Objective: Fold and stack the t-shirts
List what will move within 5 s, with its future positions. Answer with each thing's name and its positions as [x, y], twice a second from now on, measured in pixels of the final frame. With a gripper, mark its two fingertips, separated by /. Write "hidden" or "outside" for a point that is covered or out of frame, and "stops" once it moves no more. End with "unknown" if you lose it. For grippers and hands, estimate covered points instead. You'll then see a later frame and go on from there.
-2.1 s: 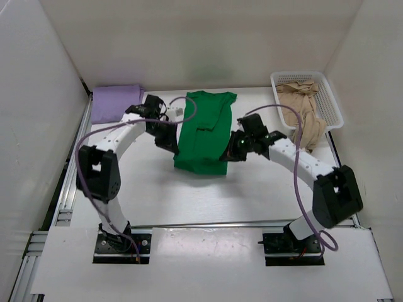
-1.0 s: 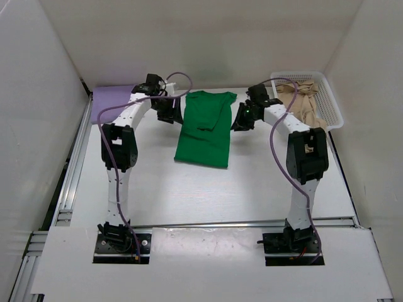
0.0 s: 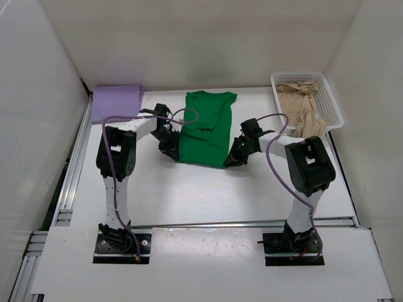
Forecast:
green t-shirt: [206, 130] [202, 143] [200, 165] [199, 158] [199, 155] [198, 152] [196, 148] [196, 148] [197, 148] [200, 151] [173, 134]
robot's left gripper: [178, 160]/[179, 160] [172, 176]/[172, 176] [169, 176]/[169, 176] [175, 139]/[175, 139] [167, 131]/[178, 131] [191, 131]/[193, 132] [178, 127]/[193, 130] [160, 125]/[177, 127] [167, 151]/[179, 150] [183, 158]/[183, 158] [154, 130]/[154, 130]
robot's right gripper: [224, 164]/[225, 165] [225, 174]/[225, 174] [230, 182]/[230, 182] [228, 142]/[228, 142] [231, 130]/[235, 133] [217, 144]/[217, 144] [228, 131]/[228, 131] [225, 141]/[232, 146] [216, 153]/[220, 155] [216, 156]/[219, 157] [233, 156]/[236, 158]

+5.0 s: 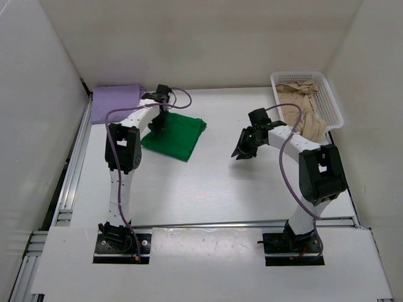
green t-shirt: [174, 135] [157, 119] [132, 112] [125, 112] stops
tan t-shirt: [302, 112] [302, 112] [302, 112] [302, 112] [302, 112] [303, 112] [302, 106] [270, 96] [188, 168] [184, 165] [185, 165]
robot's left gripper: [155, 132]/[155, 132] [139, 110]/[139, 110] [113, 105]/[113, 105] [86, 104]/[102, 102] [84, 110]/[105, 107] [97, 134]/[117, 132] [98, 134]/[118, 132] [99, 132]/[119, 130] [108, 134]/[128, 133] [110, 185]/[130, 185] [127, 177]/[127, 177]
robot's right gripper: [232, 156]/[236, 158] [237, 158]/[241, 159] [240, 157]/[244, 158] [238, 149]/[249, 153] [309, 81]/[323, 91] [305, 118]/[305, 118] [324, 71]/[324, 71] [273, 32]/[273, 32] [235, 97]/[248, 107] [212, 179]/[231, 181] [212, 181]/[212, 181]

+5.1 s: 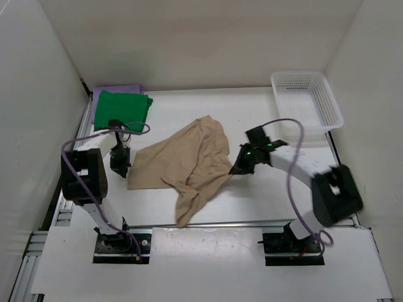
tan t-shirt: [186, 165] [214, 170] [218, 168] [203, 161] [203, 161] [202, 161] [201, 160] [200, 159] [178, 142] [180, 141] [188, 144]
robot's left gripper: [125, 176]/[125, 176] [101, 120]/[101, 120] [113, 129]/[118, 129] [142, 150]/[156, 153] [151, 178]/[165, 182] [158, 177]/[158, 177] [158, 175]/[158, 175] [157, 175]/[157, 175] [148, 93]/[159, 94] [111, 123]/[130, 121] [143, 131]/[159, 132]
robot's right gripper: [229, 173]/[229, 173] [259, 122]/[259, 122] [210, 54]/[227, 61] [222, 144]/[241, 143] [198, 180]/[209, 174] [191, 185]/[206, 179] [187, 186]/[201, 179] [192, 182]/[192, 182] [219, 145]/[219, 145] [240, 167]/[240, 167] [241, 177]/[241, 177]

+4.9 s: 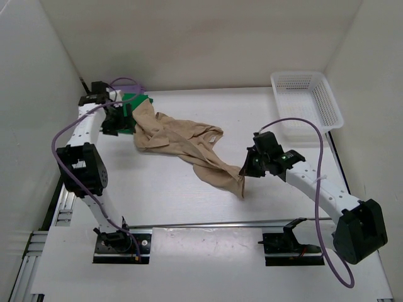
tan t-shirt: [188, 144] [188, 144] [189, 145] [189, 145] [192, 145] [202, 104] [206, 116] [209, 154] [210, 155] [210, 149] [216, 82]
robot's left gripper: [120, 134]/[136, 131] [160, 140]/[171, 144] [156, 137]/[167, 141] [161, 137]/[174, 141] [166, 144]/[166, 144] [137, 73]/[137, 73] [140, 97]/[140, 97] [139, 179]/[139, 179] [134, 182]/[134, 182] [133, 173]/[133, 173] [130, 43]/[130, 43]
robot's right gripper: [240, 173]/[240, 173] [242, 177]/[242, 177] [244, 175]/[244, 175] [245, 174]/[245, 174] [249, 173]/[249, 173] [271, 81]/[271, 81] [270, 127]/[270, 127] [249, 195]/[262, 200] [258, 208]/[275, 216] [262, 190]/[262, 190] [303, 46]/[303, 46]

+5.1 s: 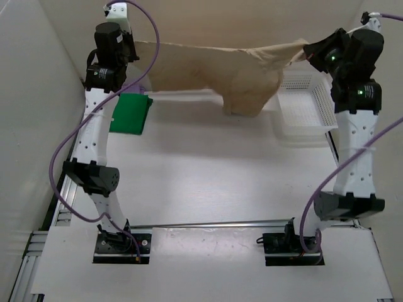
tan t-shirt: [217, 72] [215, 110] [211, 164] [211, 161] [211, 161] [211, 161] [211, 161] [210, 161] [202, 168] [203, 168] [210, 170]
robot's left gripper: [130, 45]/[130, 45] [138, 146]/[138, 146] [129, 189]/[129, 189] [138, 161]/[138, 161] [140, 161]/[141, 161] [115, 137]/[131, 139] [120, 175]/[137, 173] [131, 174]/[131, 174] [116, 194]/[121, 193] [97, 181]/[109, 179] [118, 194]/[131, 192]
robot's right gripper: [305, 47]/[305, 47] [267, 163]/[267, 163] [264, 194]/[264, 194] [270, 175]/[270, 175] [273, 174]/[273, 174] [268, 148]/[281, 154] [266, 196]/[281, 206] [271, 206]/[271, 206] [274, 205]/[274, 205] [281, 204]/[281, 204] [284, 200]/[293, 211]

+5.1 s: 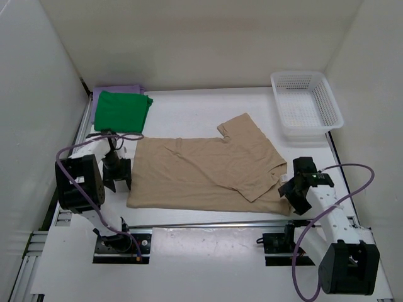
tan t-shirt: [211, 170] [211, 170] [211, 170] [211, 170] [211, 171] [211, 177] [211, 182] stops
robot's left gripper: [116, 190]/[130, 188] [125, 138]/[138, 136] [133, 137]/[147, 136] [138, 139]/[149, 138] [144, 141]/[144, 141] [142, 144]/[142, 144] [134, 156]/[134, 156] [134, 170]/[134, 170] [127, 179]/[138, 181] [126, 182]/[137, 185] [132, 183]/[132, 183]
robot's right gripper: [283, 196]/[295, 210] [242, 94]/[259, 100] [241, 109]/[253, 117] [243, 115]/[243, 115] [243, 122]/[243, 122] [256, 144]/[256, 144] [269, 156]/[269, 156] [268, 174]/[268, 174] [268, 177]/[268, 177] stops

